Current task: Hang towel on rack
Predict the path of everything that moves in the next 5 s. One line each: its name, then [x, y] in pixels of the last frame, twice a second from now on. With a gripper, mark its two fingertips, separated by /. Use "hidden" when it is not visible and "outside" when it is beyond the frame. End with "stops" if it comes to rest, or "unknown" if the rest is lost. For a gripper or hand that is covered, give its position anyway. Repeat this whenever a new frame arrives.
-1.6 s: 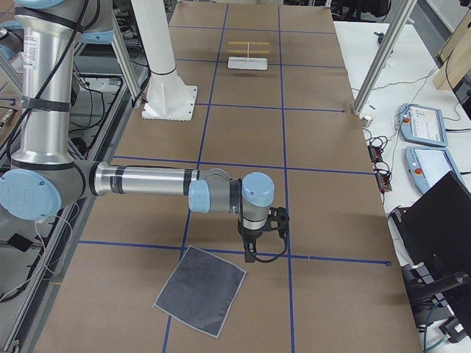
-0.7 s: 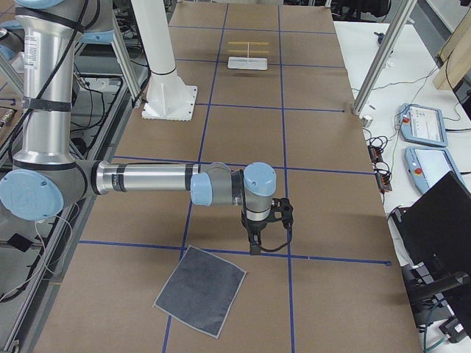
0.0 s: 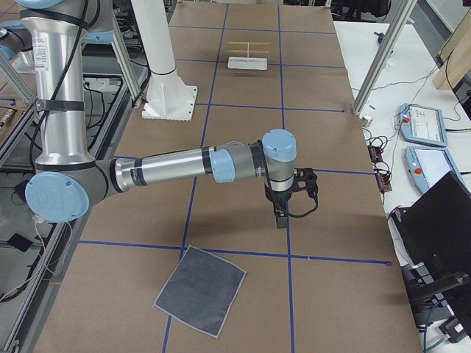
grey and blue towel: [200, 290] [200, 290] [200, 290] [200, 290] [200, 290] [200, 290] [201, 291] [201, 291] [202, 291] [239, 274] [285, 253]
robot's right gripper: [275, 203]/[280, 227] [270, 207]/[273, 232] [252, 241]/[256, 266] [236, 268]/[241, 294] [227, 273]/[234, 298] [229, 276]/[236, 296] [227, 281]/[233, 299] [228, 286]/[231, 297] [231, 286]/[231, 287] [255, 267]/[255, 267] [301, 233]/[301, 233]

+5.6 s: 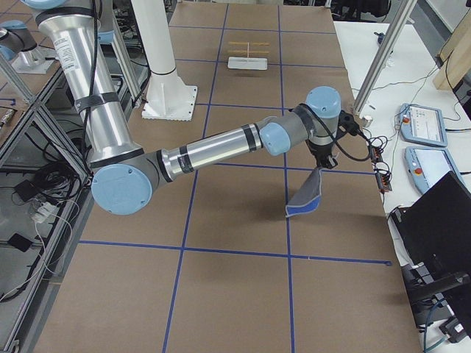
grey and blue towel: [307, 196] [299, 138] [288, 113] [278, 92] [273, 88] [269, 85] stops
robot's left gripper: outside [289, 2]/[286, 4] [286, 22]/[290, 21] [277, 48]/[286, 46] [273, 56]/[284, 53] [273, 57]/[285, 54] [274, 58]/[285, 55] [274, 60]/[284, 57] [272, 62]/[281, 59] [274, 62]/[279, 61] [276, 62]/[276, 62]
robot's right gripper: [320, 163]/[320, 163] [307, 112]/[307, 112] [296, 84]/[296, 85] [285, 71]/[285, 71] [277, 65]/[277, 65] [273, 63]/[273, 63] stops

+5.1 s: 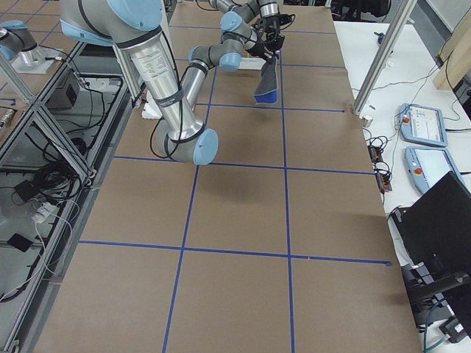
grey and blue towel: [267, 83] [267, 82] [267, 83] [268, 83] [266, 79] [263, 71] [259, 62] [258, 57] stops
robot's left gripper: [276, 62]/[276, 62] [276, 62]/[276, 62] [277, 61]/[277, 61] [277, 57]/[277, 57] [271, 50]/[271, 50] [268, 42]/[268, 42] [262, 36]/[262, 36] [257, 32]/[257, 32] [264, 27]/[264, 27] [263, 28]/[264, 28] [264, 22]/[265, 25]
robot's right gripper: [271, 63]/[272, 63] [271, 62]/[272, 62] [266, 55]/[274, 62] [265, 60]/[274, 71] [281, 89]/[288, 102] [299, 118]/[310, 132] [309, 152]/[323, 168] [309, 184]/[326, 201] [309, 200]/[327, 219] [294, 224]/[310, 247] [274, 247]/[286, 274]

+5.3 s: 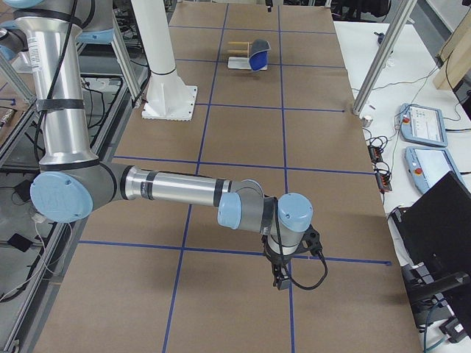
robot's left gripper: [267, 13]/[266, 17] outside/[262, 7] outside/[257, 3] stops
robot's right gripper: [267, 256]/[277, 283] [265, 257]/[274, 285] [266, 257]/[275, 285] [266, 257]/[275, 285] [265, 257]/[274, 285] [265, 258]/[273, 286] [263, 259]/[271, 287] [261, 260]/[269, 288] stops

